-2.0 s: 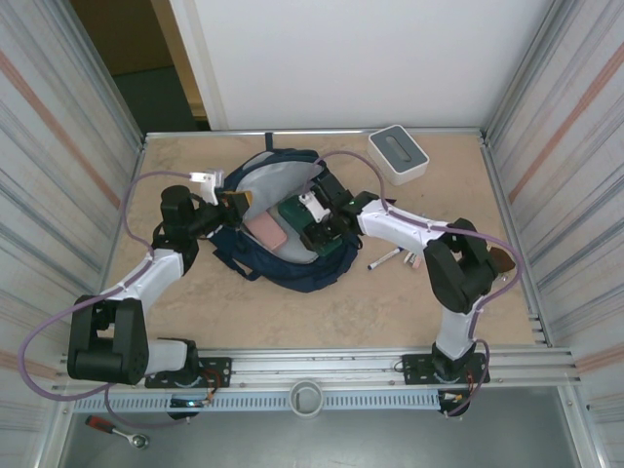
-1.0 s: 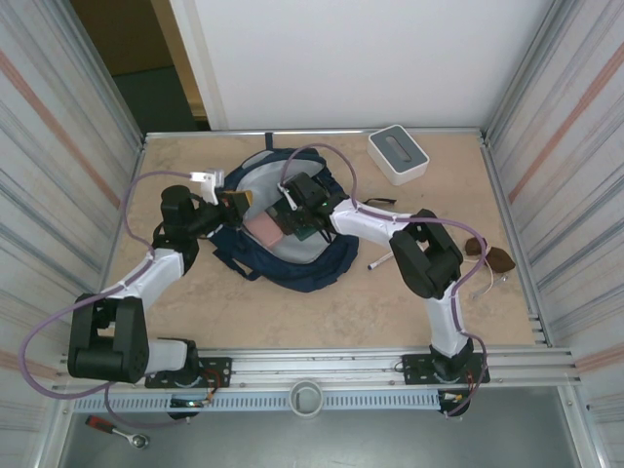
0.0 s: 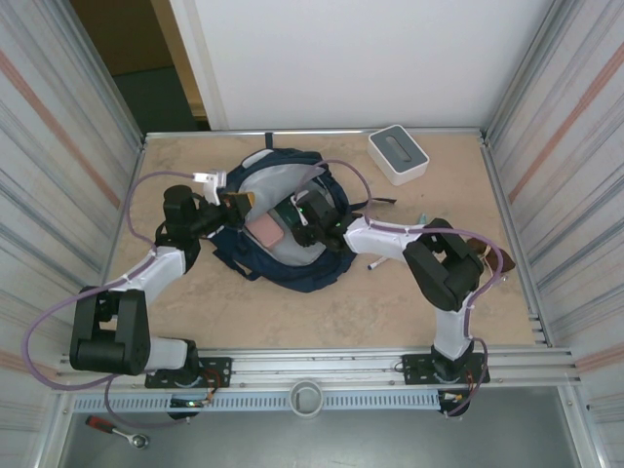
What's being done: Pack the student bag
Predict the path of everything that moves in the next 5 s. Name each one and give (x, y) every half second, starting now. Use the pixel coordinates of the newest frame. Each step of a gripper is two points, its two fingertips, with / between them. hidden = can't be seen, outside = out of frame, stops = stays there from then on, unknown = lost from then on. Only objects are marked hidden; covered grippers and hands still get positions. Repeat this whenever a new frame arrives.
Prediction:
navy blue backpack: (286, 219) (285, 218) (287, 217) (273, 223) (273, 223) (272, 223) (272, 223) (273, 222) (273, 222) (274, 223) (281, 224)
robot's left gripper: (252, 196)/(254, 196) (257, 197)/(259, 197) (268, 211)/(270, 212) (298, 239)/(307, 245) (275, 225)/(296, 245) (245, 225)/(268, 243) (260, 234)/(275, 258) (259, 246)/(266, 269) (261, 250)/(263, 255) (267, 253)/(268, 255) (269, 254)/(270, 255)
robot's right gripper: (298, 229)/(307, 224) (327, 235)/(349, 229) (343, 221)/(349, 222) (334, 187)/(339, 188) (331, 211)/(351, 212) (332, 233)/(347, 233) (343, 209)/(357, 207) (339, 207)/(357, 205) (338, 233)/(356, 233) (335, 224)/(356, 221) (300, 262)/(320, 248)

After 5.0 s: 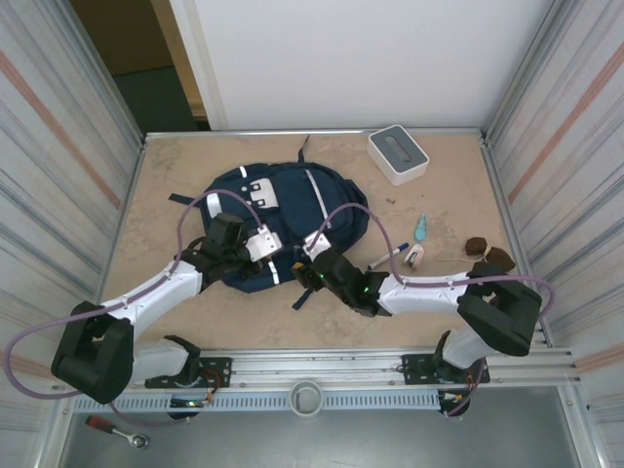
robot's right gripper: (299, 263)/(320, 249) (293, 256)/(312, 243) (295, 250)/(314, 239) (298, 249)/(309, 242) (311, 247)/(313, 246) (319, 249)/(319, 248) (305, 257)/(316, 249) (301, 253)/(311, 245) (298, 253)/(304, 249) stops

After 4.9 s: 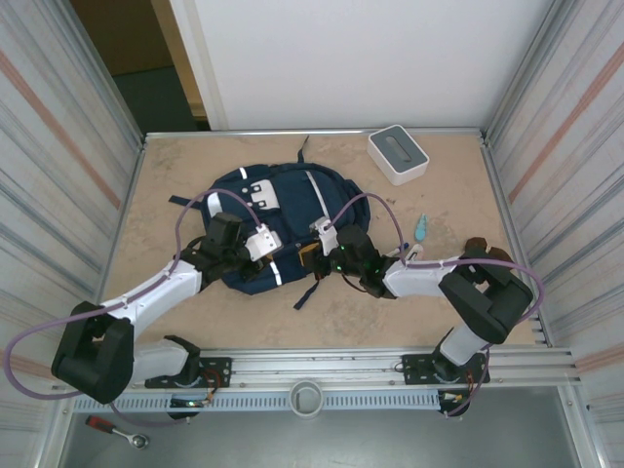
robot's left gripper: (271, 255)/(271, 256) (271, 255)/(271, 256) (271, 255)/(271, 256) (271, 255)/(271, 256) (271, 254)/(272, 256) (268, 252)/(268, 253) (278, 240)/(286, 260) (288, 253)/(288, 255) (272, 249)/(272, 250) (275, 243)/(283, 265) (285, 239)/(290, 255)
robot's right gripper: (300, 252)/(301, 251) (295, 251)/(298, 249) (294, 254)/(299, 251) (298, 251)/(299, 251) (314, 251)/(315, 251) (339, 250)/(339, 250) (317, 257)/(317, 256) (316, 259)/(316, 259) (333, 253)/(334, 253) (323, 257)/(324, 257) (324, 258)/(324, 258)

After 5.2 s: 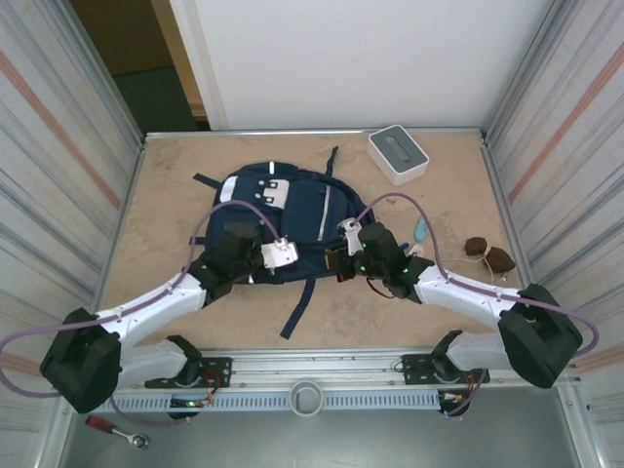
navy blue backpack: (286, 224) (283, 222) (282, 222) (283, 224) (277, 228) (269, 230) (265, 232) stops
robot's left gripper: (280, 245)/(281, 250) (263, 236)/(270, 251) (291, 240)/(297, 267) (313, 245)/(313, 254) (301, 249)/(302, 254) (281, 247)/(283, 260) (293, 250)/(297, 277) (289, 255)/(289, 259) (278, 252)/(281, 265) (292, 252)/(295, 281) (293, 257)/(293, 260)
robot's right gripper: (328, 256)/(328, 256) (340, 252)/(340, 252) (337, 253)/(337, 253) (336, 258)/(336, 258) (341, 255)/(341, 255) (330, 258)/(330, 258) (316, 268)/(316, 267) (324, 258)/(324, 258) (322, 256)/(322, 256) (315, 260)/(316, 260) (314, 261)/(314, 261)

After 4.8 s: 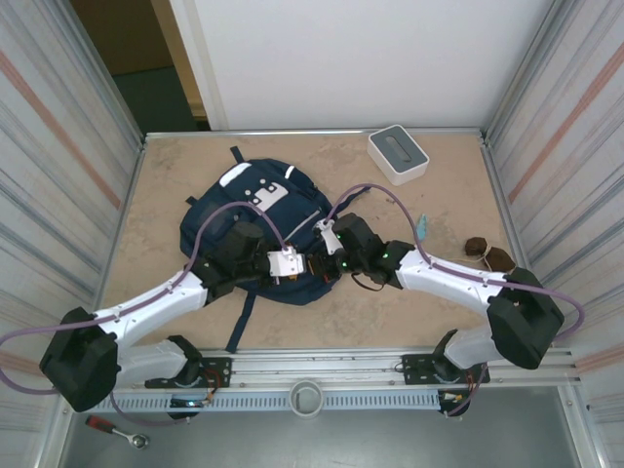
robot's left gripper: (294, 254)/(296, 269) (279, 256)/(280, 259) (270, 246)/(276, 264) (293, 247)/(297, 269) (286, 254)/(287, 256) (279, 243)/(286, 268) (298, 244)/(302, 262) (284, 253)/(284, 255) (264, 236)/(273, 253) (294, 238)/(301, 265) (295, 247)/(296, 250)
robot's right gripper: (311, 263)/(311, 263) (319, 253)/(320, 253) (315, 254)/(315, 254) (313, 255)/(313, 255) (320, 251)/(320, 251) (319, 251)/(319, 251) (317, 251)/(318, 251) (320, 249)/(320, 249) (317, 243)/(317, 243) (315, 246)/(315, 246) (320, 249)/(320, 248)

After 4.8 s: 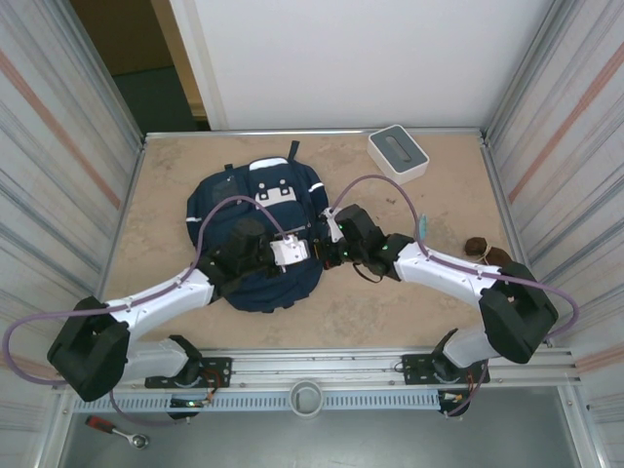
navy blue backpack: (258, 234) (255, 236) (254, 238) (255, 239) (255, 239) (254, 240) (255, 241) (256, 241) (259, 240) (269, 231) (283, 205)
robot's left gripper: (298, 243)/(300, 251) (273, 247)/(274, 250) (269, 247)/(272, 255) (288, 242)/(297, 268) (292, 249)/(295, 260) (284, 252)/(285, 257) (284, 253)/(285, 258) (291, 256)/(292, 260) (293, 256)/(294, 260) (298, 252)/(300, 259) (231, 219)/(252, 229)
robot's right gripper: (319, 247)/(319, 247) (312, 241)/(312, 241) (313, 232)/(313, 232) (317, 235)/(317, 235) (319, 235)/(319, 235) (316, 230)/(316, 230) (317, 223)/(317, 223) (325, 215)/(340, 213) (320, 214)/(330, 216) (336, 218)/(336, 218) (323, 239)/(324, 239)

